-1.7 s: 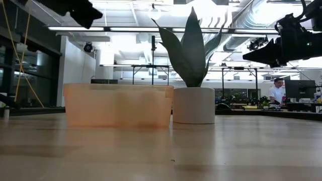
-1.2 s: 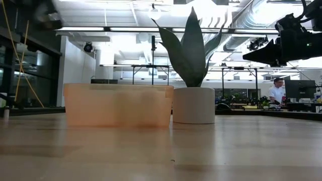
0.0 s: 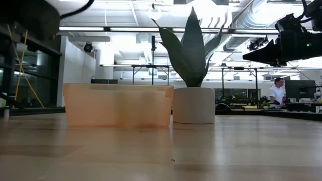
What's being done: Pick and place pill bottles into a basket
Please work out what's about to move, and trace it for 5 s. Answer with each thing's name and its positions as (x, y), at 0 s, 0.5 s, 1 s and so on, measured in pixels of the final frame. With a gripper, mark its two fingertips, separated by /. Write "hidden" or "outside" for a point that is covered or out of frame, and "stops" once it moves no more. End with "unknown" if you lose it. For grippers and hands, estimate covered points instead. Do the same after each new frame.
white pill bottle with green label: hidden hidden hidden hidden hidden hidden hidden hidden hidden (38, 58) (93, 67)
robot's left gripper: outside outside outside outside outside outside outside outside outside (66, 52)/(49, 43) (111, 66)/(104, 64)

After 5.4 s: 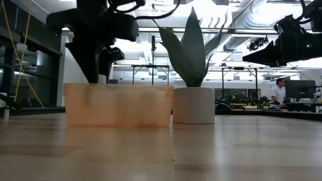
robot's left gripper: (106, 88)/(96, 86) (108, 100)/(95, 100) (106, 80)/(92, 78) (44, 58)/(36, 42) outside outside outside outside outside outside outside

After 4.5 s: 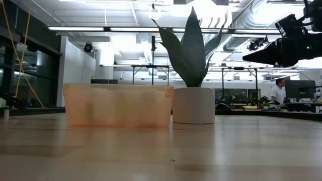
white pill bottle: hidden hidden hidden hidden (88, 50) (104, 69) (117, 84) hidden hidden hidden hidden
robot's left gripper: outside outside outside outside (91, 50)/(98, 44) (109, 67)/(116, 64) (110, 83)/(116, 81) (109, 88)/(115, 87) (99, 75)/(103, 74) (93, 19)/(99, 10) outside

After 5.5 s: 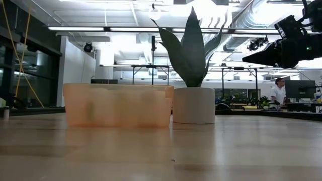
robot's left gripper: outside outside outside outside outside outside outside (67, 67)/(74, 64) (109, 76)/(115, 73) (104, 93)/(109, 93) (107, 94)/(112, 94)

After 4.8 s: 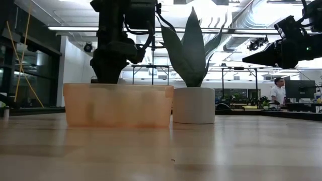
robot's left gripper: (107, 94)/(112, 94) (112, 82)/(117, 82) (131, 20)/(134, 13) (130, 33)/(130, 31) (100, 29)/(99, 28) (86, 34)/(85, 33) (85, 40)/(84, 39) (78, 36)/(77, 35) (78, 38)/(74, 36) (80, 39)/(77, 37) (80, 39)/(77, 37)
robot's right gripper: (242, 61)/(242, 61) (242, 61)/(242, 61) (242, 61)/(242, 61) (242, 62)/(242, 62) (242, 63)/(242, 63) (245, 47)/(245, 47) (246, 48)/(246, 48) (247, 43)/(247, 43) (250, 41)/(250, 42) (244, 52)/(244, 52) (244, 53)/(244, 53)

